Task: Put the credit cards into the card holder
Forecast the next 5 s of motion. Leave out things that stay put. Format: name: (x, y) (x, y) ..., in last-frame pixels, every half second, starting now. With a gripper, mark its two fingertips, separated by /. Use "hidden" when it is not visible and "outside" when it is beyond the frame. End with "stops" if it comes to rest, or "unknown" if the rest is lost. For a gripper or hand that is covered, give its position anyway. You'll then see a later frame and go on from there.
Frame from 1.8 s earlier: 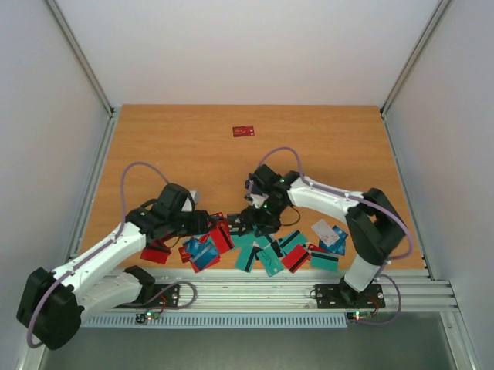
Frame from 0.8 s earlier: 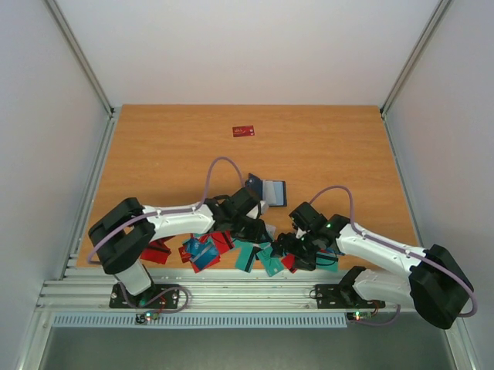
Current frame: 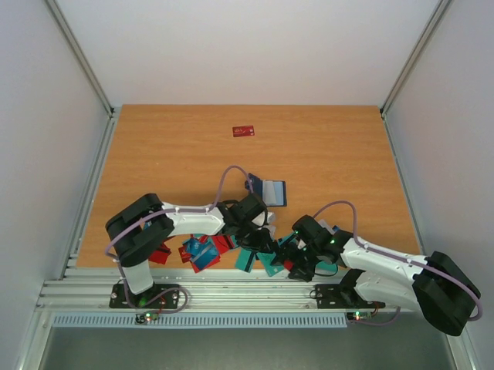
robot's left gripper: (268, 251)/(273, 252) (268, 253)/(272, 254) (268, 253)/(273, 254) (269, 253)/(273, 254) (268, 253)/(273, 254) (266, 255)/(271, 255) (266, 255)/(270, 256) (266, 257)/(270, 257) (265, 257)/(269, 257) (263, 257)/(267, 258) (259, 257)/(263, 258)
robot's right gripper: (271, 264)/(289, 276) (269, 263)/(286, 274) (268, 253)/(289, 262) (267, 264)/(287, 272) (266, 269)/(283, 278) (261, 267)/(277, 277) (265, 264)/(279, 273) (267, 264)/(280, 271) (267, 263)/(279, 269) (266, 261)/(274, 265) (268, 262)/(269, 262)

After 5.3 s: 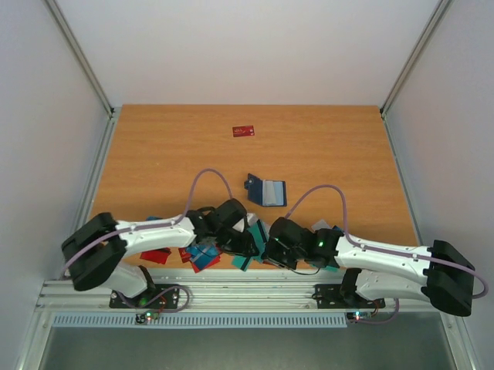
teal credit card: (261, 248) (269, 213) (267, 149) (261, 124) (258, 121) (256, 128) (259, 167) (262, 182) (252, 190) (250, 194) (248, 197)
robot's left gripper: (252, 253)/(258, 253) (229, 214)/(240, 213) (241, 173)/(250, 165) (248, 135)/(251, 127) (254, 122)/(254, 120) (248, 129)/(248, 129) (257, 169)/(257, 169) (260, 182)/(260, 182) (250, 191)/(250, 191) (247, 197)/(247, 197) (247, 198)/(247, 198)
robot's right gripper: (263, 256)/(263, 256) (272, 219)/(272, 219) (272, 156)/(272, 156) (267, 133)/(267, 133) (264, 129)/(264, 129) (285, 131)/(292, 147) (282, 176)/(297, 187) (275, 179)/(288, 189) (269, 181)/(281, 192) (269, 183)/(281, 193) (269, 186)/(281, 195)

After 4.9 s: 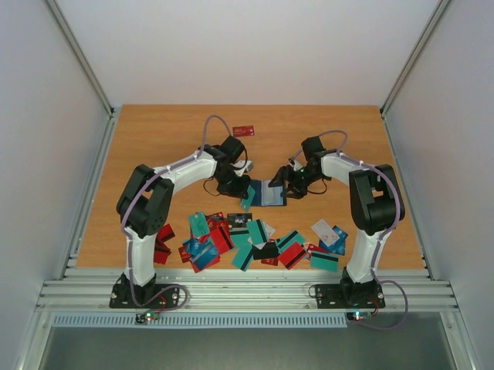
teal credit card: (248, 197) (249, 197) (249, 198) (249, 199) (243, 197) (232, 195) (238, 189) (252, 191) (255, 194) stops
robot's left gripper: (247, 198)/(247, 198) (247, 197)/(247, 197) (248, 199)/(248, 199) (250, 198)/(250, 198) (242, 189)/(242, 189) (229, 191)/(229, 191) (235, 189)/(235, 189) (251, 190)/(251, 190) (252, 195)/(252, 195) stops
robot's right gripper: (269, 185)/(281, 194) (270, 188)/(282, 196) (265, 191)/(277, 198) (258, 185)/(269, 191) (259, 189)/(271, 195) (250, 183)/(261, 190) (238, 178)/(249, 185) (240, 176)/(251, 184) (243, 172)/(253, 182) (245, 171)/(256, 181) (250, 167)/(260, 177)

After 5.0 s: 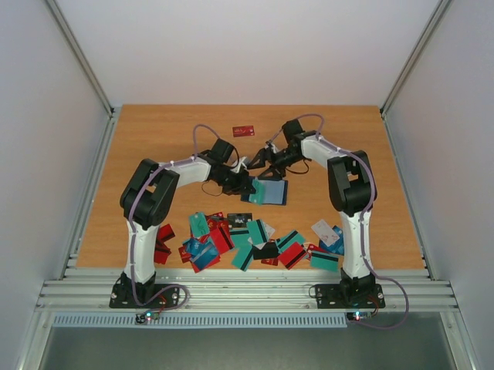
robot's left gripper: (254, 192)/(255, 192) (255, 190)/(255, 190) (257, 186)/(257, 186) (258, 186)/(258, 186) (259, 185)/(259, 185) (258, 188)/(258, 188) (259, 189)/(259, 189) (261, 188)/(261, 188) (260, 187)/(260, 187) (262, 188)/(262, 188) (264, 188)/(264, 188)
robot's right gripper: (249, 168)/(259, 178) (273, 177)/(285, 185) (276, 192)/(284, 197) (275, 192)/(283, 197) stops

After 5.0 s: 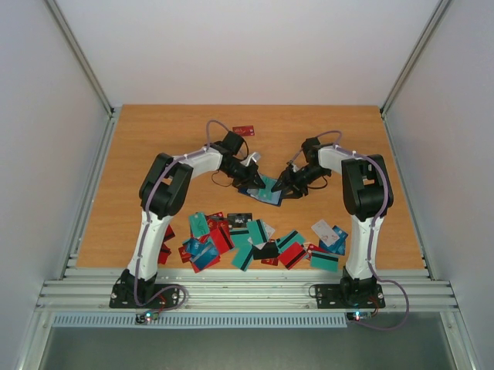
dark blue card holder: (262, 189) (262, 189) (262, 189) (262, 189) (259, 189) (251, 190) stops
robot's left gripper: (264, 188)/(264, 188) (267, 189)/(267, 189) (269, 190)/(269, 190) (266, 191)/(272, 189) (261, 192)/(273, 189) (248, 192)/(266, 192) (251, 190)/(261, 191) (249, 194)/(257, 195) (253, 195)/(256, 195) stops
robot's right gripper: (272, 191)/(279, 197) (272, 191)/(279, 197) (272, 190)/(280, 197) (273, 187)/(283, 194) (276, 182)/(286, 190) (274, 180)/(284, 188) (272, 179)/(279, 189) (269, 174)/(276, 184) (269, 175)/(276, 186) (266, 177)/(273, 188) (264, 185)/(272, 195)

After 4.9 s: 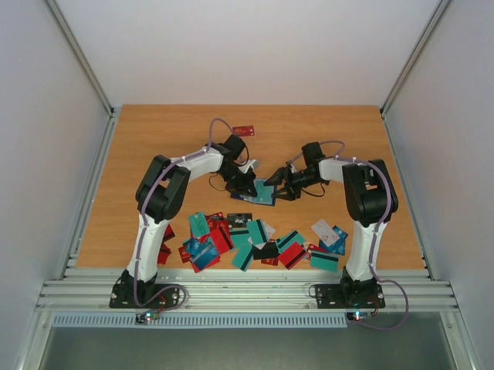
robot's left gripper: (256, 197)/(256, 197) (256, 197)/(256, 197) (256, 196)/(256, 196) (250, 179)/(250, 179) (234, 184)/(234, 183) (218, 190)/(218, 190) (216, 194)/(217, 194) (225, 204)/(229, 204) (239, 234)/(243, 234) (213, 232)/(219, 233) (231, 242)/(238, 244)
robot's right gripper: (264, 185)/(272, 195) (262, 184)/(270, 194) (261, 184)/(268, 194) (254, 181)/(262, 190) (243, 173)/(251, 182) (230, 175)/(239, 183) (236, 180)/(246, 187) (260, 202)/(273, 207) (270, 225)/(285, 232) (272, 226)/(287, 231) (283, 242)/(301, 251)

